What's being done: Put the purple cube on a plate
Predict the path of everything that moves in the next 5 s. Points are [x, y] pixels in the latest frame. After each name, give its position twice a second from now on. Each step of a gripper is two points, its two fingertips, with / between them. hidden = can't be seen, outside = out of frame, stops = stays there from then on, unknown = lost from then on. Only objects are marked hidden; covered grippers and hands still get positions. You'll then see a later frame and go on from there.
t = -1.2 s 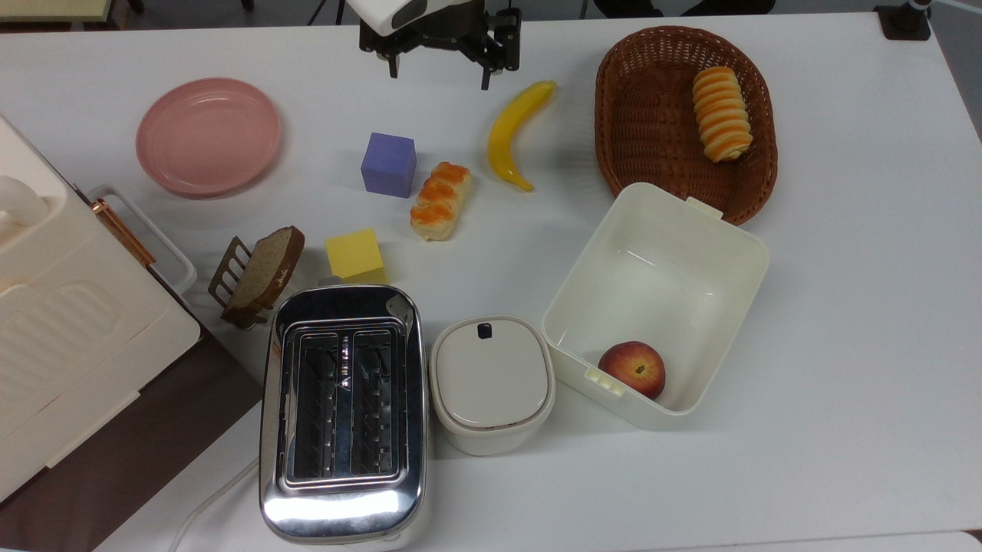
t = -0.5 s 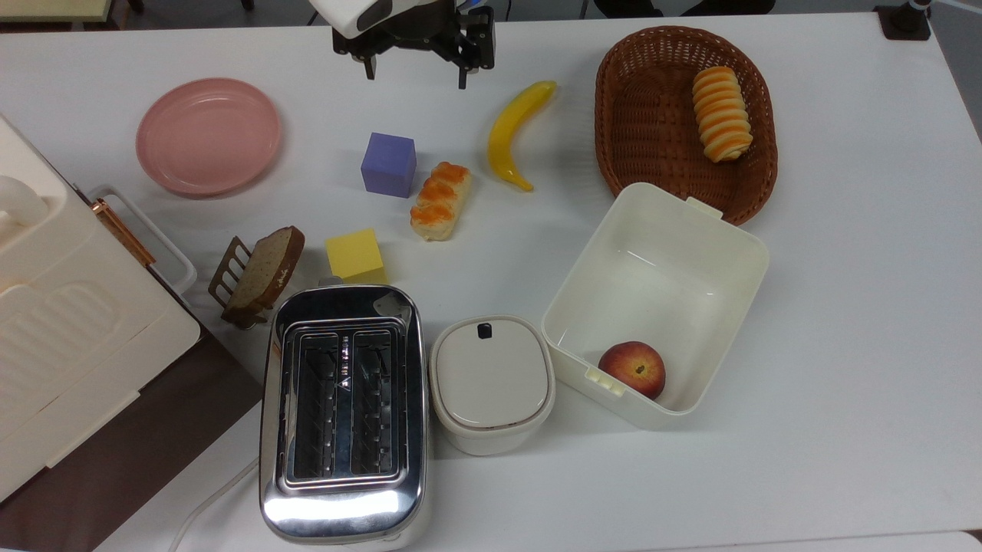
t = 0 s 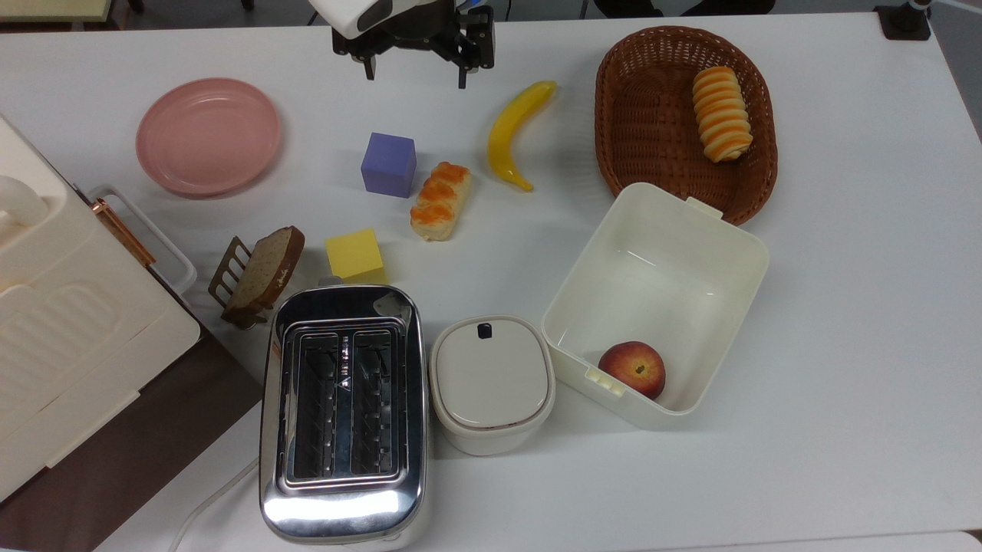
gripper: [374, 70]/[457, 78] [363, 72]/[446, 77] [356, 67]/[438, 73] [356, 69]/[437, 74] [350, 73]/[432, 77] [323, 77]/[403, 77] [317, 65]/[394, 65] [334, 107]/[403, 107] [342, 144]/[405, 145] [361, 163]/[420, 169] [365, 166]/[403, 171]

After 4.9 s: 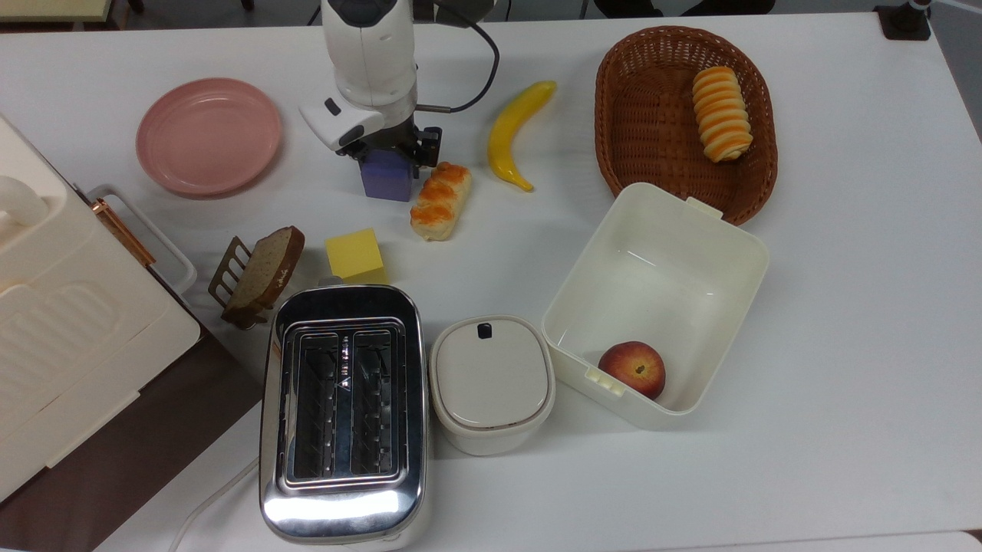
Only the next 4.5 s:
purple cube: [387, 169] [335, 149] [261, 124] [209, 123] [210, 143] stops
gripper: [365, 165]/[415, 171] [318, 140]/[358, 146] [226, 110]/[266, 116] [187, 116]/[226, 123] [183, 135]/[240, 146] [167, 107]/[233, 117] [143, 30]/[221, 36] outside [385, 8]/[468, 3] [375, 13]/[459, 18]

